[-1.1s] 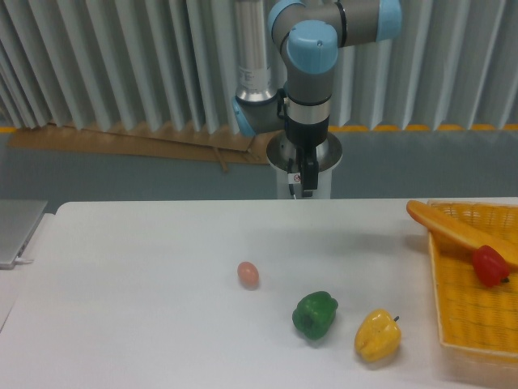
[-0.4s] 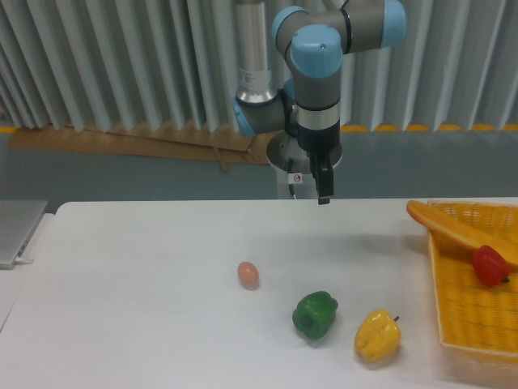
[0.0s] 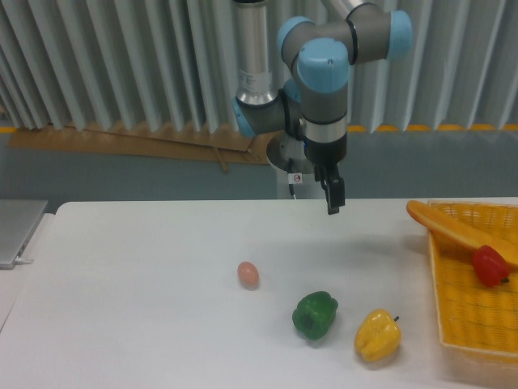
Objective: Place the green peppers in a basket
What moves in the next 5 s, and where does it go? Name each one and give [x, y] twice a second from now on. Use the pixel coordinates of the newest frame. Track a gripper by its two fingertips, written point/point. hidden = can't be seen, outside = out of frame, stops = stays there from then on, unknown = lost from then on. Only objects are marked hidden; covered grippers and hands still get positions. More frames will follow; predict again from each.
green bell pepper: [315, 315] [315, 315] [315, 315] [315, 315] [315, 315] [315, 315] [315, 316] [316, 316] [317, 310] [321, 289] [338, 260]
gripper: [333, 210]/[320, 180] [347, 248]/[332, 216] [347, 270]/[320, 242] [346, 293]/[315, 267] [342, 312]/[314, 284] [332, 324]/[306, 295] [334, 325]/[307, 296] [334, 322]/[317, 303] [333, 318]/[319, 302] [335, 298]/[321, 283] [349, 271]/[340, 254]

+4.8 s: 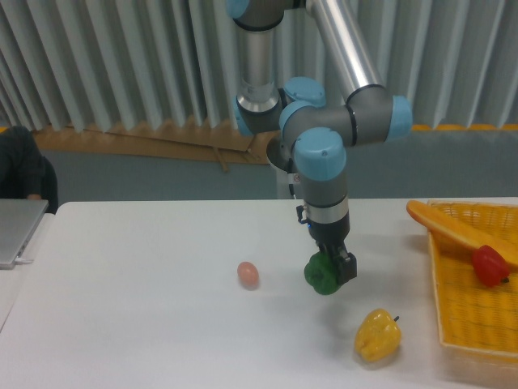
green bell pepper: [325, 272] [354, 244] [388, 217] [419, 208] [446, 231] [463, 260] [470, 275] [478, 286] [480, 291] stops
gripper: [341, 280]/[329, 264] [367, 256]/[361, 238] [404, 225]/[399, 207] [422, 215]/[421, 199] [460, 238]/[456, 223] [478, 275]/[473, 260] [486, 286]/[480, 269] [484, 287]/[476, 264] [489, 289]/[476, 255] [457, 267]/[443, 235] [381, 249]/[367, 217]

